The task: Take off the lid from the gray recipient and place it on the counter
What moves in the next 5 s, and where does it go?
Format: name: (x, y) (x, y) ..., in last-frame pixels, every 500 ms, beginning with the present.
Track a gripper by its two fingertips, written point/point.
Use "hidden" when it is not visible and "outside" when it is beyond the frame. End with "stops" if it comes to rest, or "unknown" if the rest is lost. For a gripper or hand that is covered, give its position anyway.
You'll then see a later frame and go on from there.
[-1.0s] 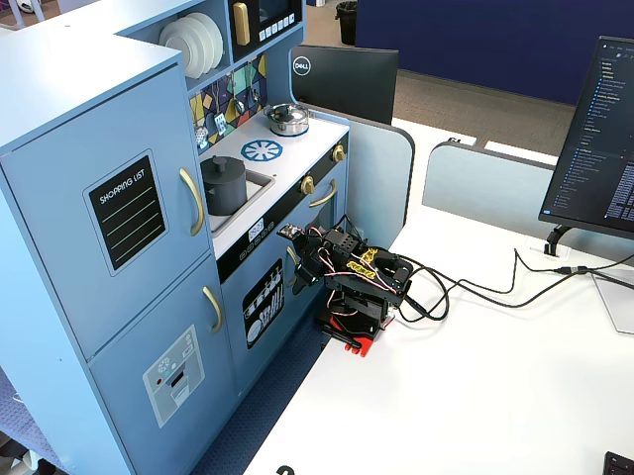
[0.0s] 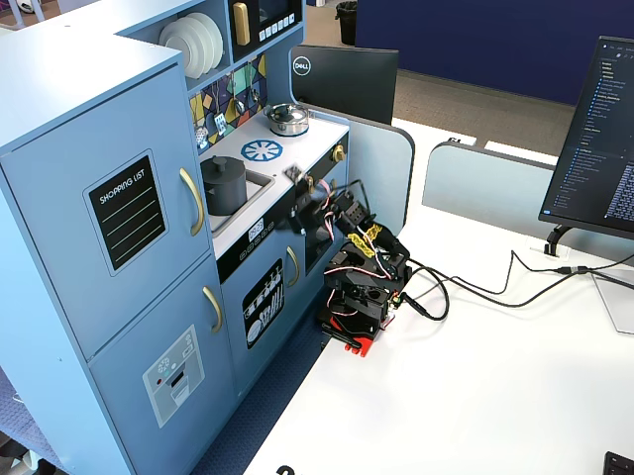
gray round lid: (223, 169) (223, 169) (223, 169) (223, 169) (223, 167) (222, 165) (231, 155) (255, 136) (283, 143) (281, 157) (279, 162)
black robot gripper: (274, 229)/(277, 226) (245, 176)/(256, 168) (223, 170)/(240, 158) (213, 171)/(229, 159) (213, 167)/(224, 158) (212, 164)/(219, 157) (222, 152)/(226, 147) (248, 133)/(253, 129) (276, 140)/(282, 137) (273, 153)/(279, 150) (270, 157)/(281, 152)

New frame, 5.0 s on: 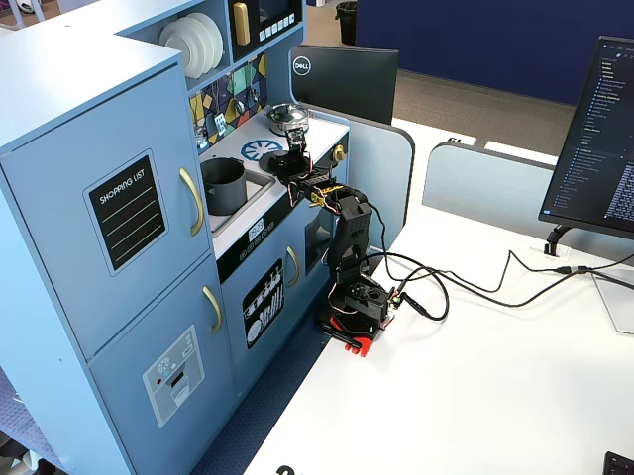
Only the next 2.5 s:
black robot gripper: (270, 157)/(281, 152) (265, 160)/(284, 153) (269, 149)/(290, 143) (272, 221)/(287, 210) (274, 272)/(279, 267) (291, 292)/(293, 290)

